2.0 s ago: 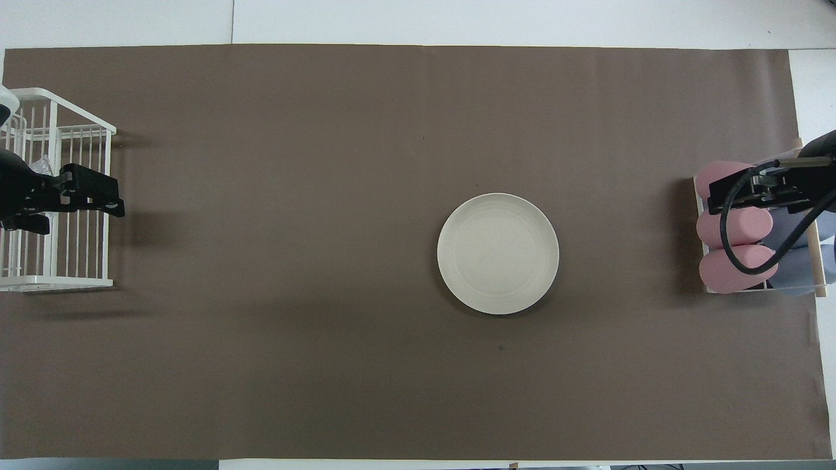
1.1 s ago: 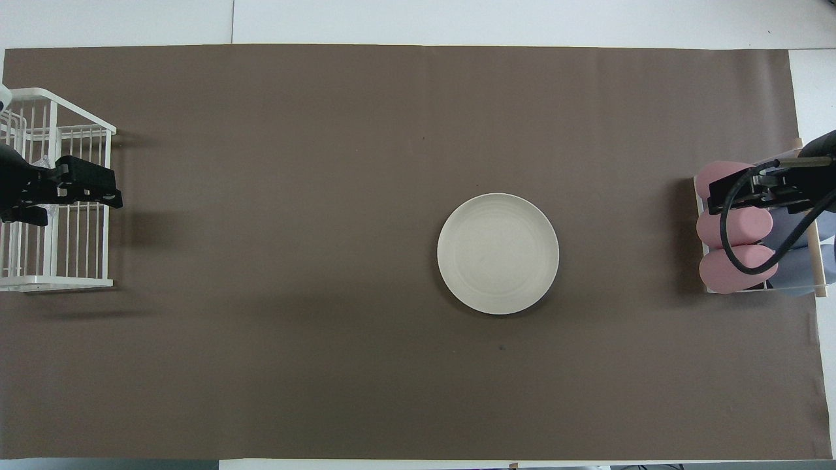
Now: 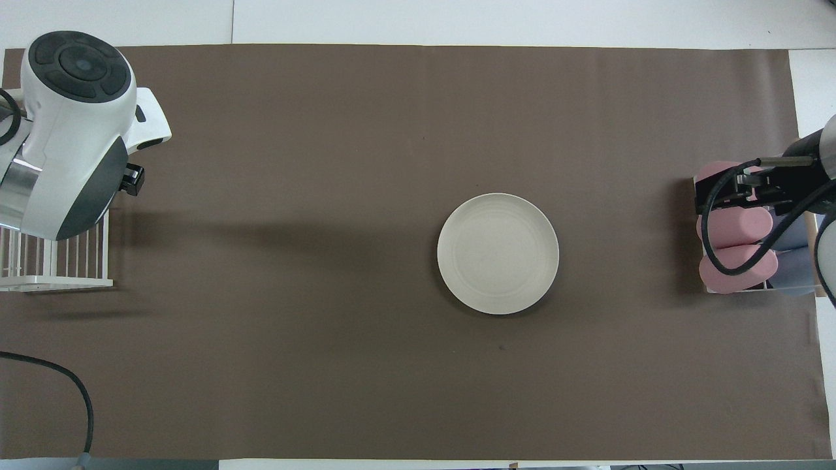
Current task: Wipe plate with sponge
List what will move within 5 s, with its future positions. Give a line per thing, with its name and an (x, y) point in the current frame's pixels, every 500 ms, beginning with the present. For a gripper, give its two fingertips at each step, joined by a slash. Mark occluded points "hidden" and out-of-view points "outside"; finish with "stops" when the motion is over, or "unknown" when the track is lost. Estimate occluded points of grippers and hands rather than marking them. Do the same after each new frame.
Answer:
silver mesh sponge: hidden hidden hidden hidden hidden hidden (167, 190) (263, 214) (342, 248) (388, 282) (402, 295)
robot's left gripper: (94, 184)/(24, 156) (78, 177)/(4, 166) (81, 191)/(10, 185) (72, 198)/(12, 193) (37, 192)/(33, 192) (49, 173)/(45, 173) (149, 179)/(147, 181) (241, 214)/(240, 215) (321, 249)/(321, 250) (371, 295)/(370, 295) (380, 306)/(380, 305)
robot's right gripper: (773, 206)/(698, 205) (769, 206)/(694, 205) (766, 206)/(691, 205) (766, 206)/(691, 205) (766, 206)/(691, 205) (756, 211)/(681, 209) (725, 218)/(650, 202) (666, 244)/(606, 194) (565, 283)/(530, 214) (495, 302)/(467, 232) (432, 323)/(418, 253)

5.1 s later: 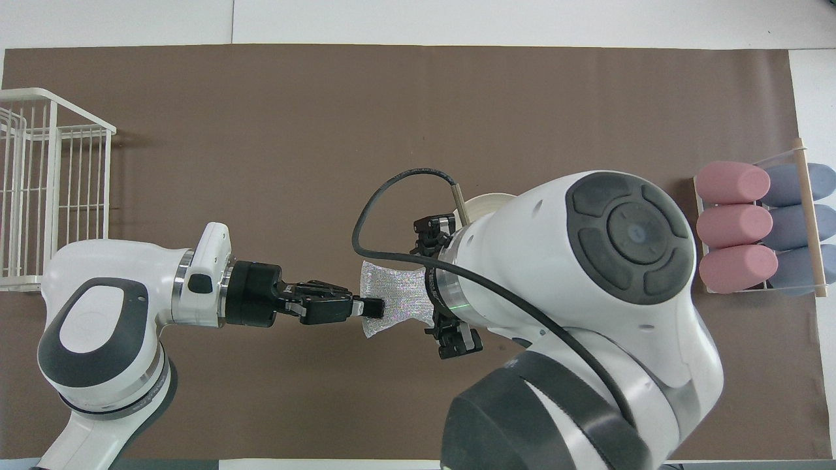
silver mesh sponge: (402, 296) (404, 299) (402, 300) (398, 305) (395, 310) (391, 315) (425, 297) (443, 274) (456, 281) (489, 264) (479, 268)
robot's left gripper: (380, 306)/(380, 305) (380, 307)/(380, 307) (380, 308)/(380, 307) (379, 309)/(379, 308) (379, 313)/(379, 312) (374, 318)/(370, 305) (366, 315)/(362, 301) (339, 309)/(329, 300) (286, 307)/(254, 306) (237, 304)/(195, 301) (226, 300)/(183, 297)
robot's right gripper: (433, 324)/(418, 254) (426, 347)/(411, 279) (426, 345)/(412, 280) (415, 324)/(408, 289) (408, 312)/(406, 305) (405, 317)/(403, 312) (454, 276)/(452, 271) (457, 270)/(455, 266) (470, 275)/(468, 271) (504, 259)/(502, 255) (517, 253)/(514, 250)

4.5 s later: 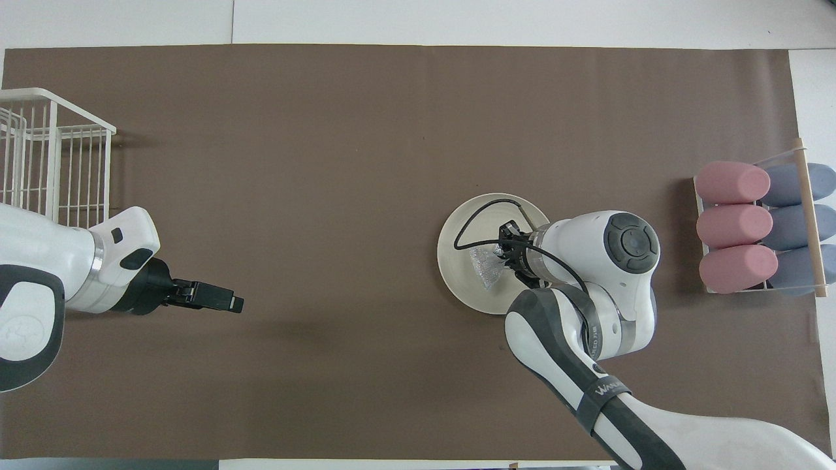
silver mesh sponge: (490, 264) (480, 267) (469, 271) (466, 272) (494, 260) (492, 262) (467, 262) (442, 251) (409, 256) (381, 272) (353, 288)
robot's left gripper: (239, 304)/(197, 301) (226, 301)/(183, 297) (227, 299)/(183, 297) (227, 297)/(184, 295) (227, 296)/(184, 294) (228, 295)/(184, 293) (229, 293)/(184, 292) (234, 289)/(191, 291) (276, 268)/(250, 279) (299, 274)/(292, 285) (310, 270)/(305, 281)
robot's right gripper: (503, 259)/(501, 256) (517, 253)/(515, 250) (483, 267)/(481, 263) (477, 265)/(475, 261) (519, 245)/(517, 242) (508, 251)/(506, 247) (478, 266)/(476, 262) (455, 251)/(453, 247) (406, 264)/(405, 259) (363, 297)/(362, 292) (363, 296)/(362, 291)

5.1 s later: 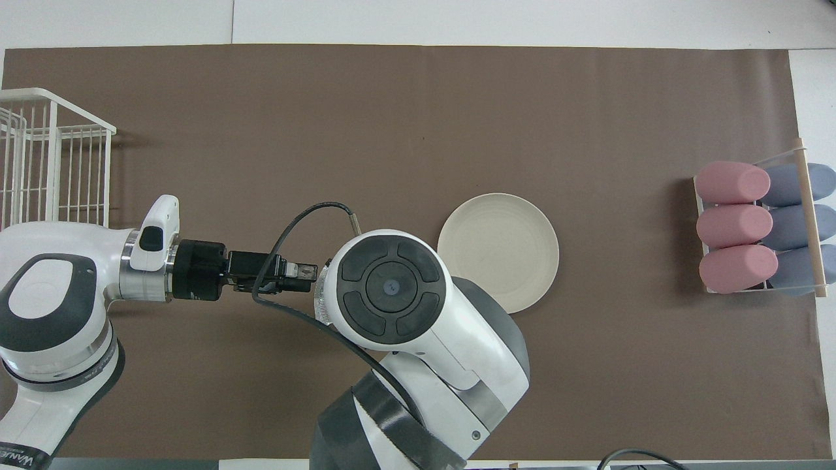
silver mesh sponge: (345, 292) (347, 293) (349, 293) (349, 292) (350, 289) (334, 289) (275, 290) (204, 290) hidden hidden hidden
robot's left gripper: (313, 272)/(308, 282) (329, 278)/(324, 286) (331, 281)/(331, 282) (331, 281)/(331, 281) (326, 271)/(326, 272) (321, 276)/(320, 277) (288, 273)/(287, 274) (204, 272)/(202, 273) (115, 259)/(112, 259) (57, 219)/(55, 218) (30, 183)/(28, 182)
robot's right gripper: (363, 296)/(362, 291) (364, 296)/(363, 290) (364, 295)/(363, 289) (375, 309)/(362, 271) (474, 275)/(425, 232) (604, 284)/(540, 260) (703, 252)/(637, 244) (756, 229)/(687, 226) (802, 222)/(730, 222) (815, 197)/(744, 194) (815, 196)/(744, 194)

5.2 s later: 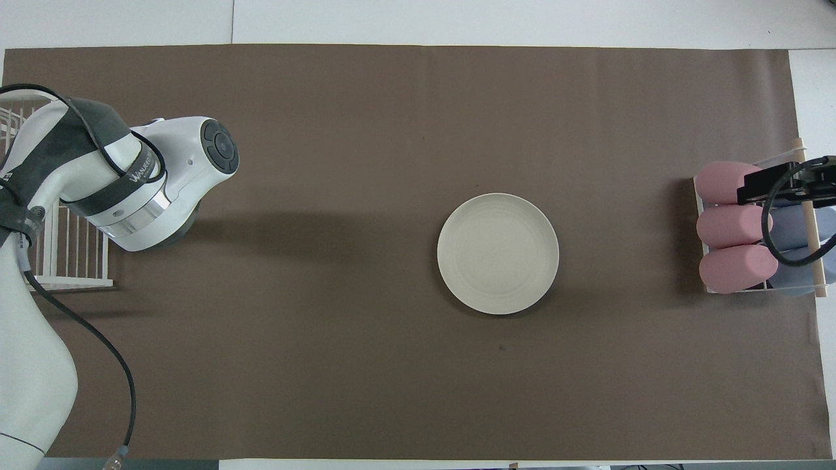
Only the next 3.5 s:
robot's left gripper: (34, 181)/(31, 180) (46, 181)/(43, 180) (58, 180)/(34, 176) (81, 180)/(16, 169) (79, 175)/(1, 169) (75, 187)/outside (98, 209)/(28, 228) (130, 216)/(63, 232)

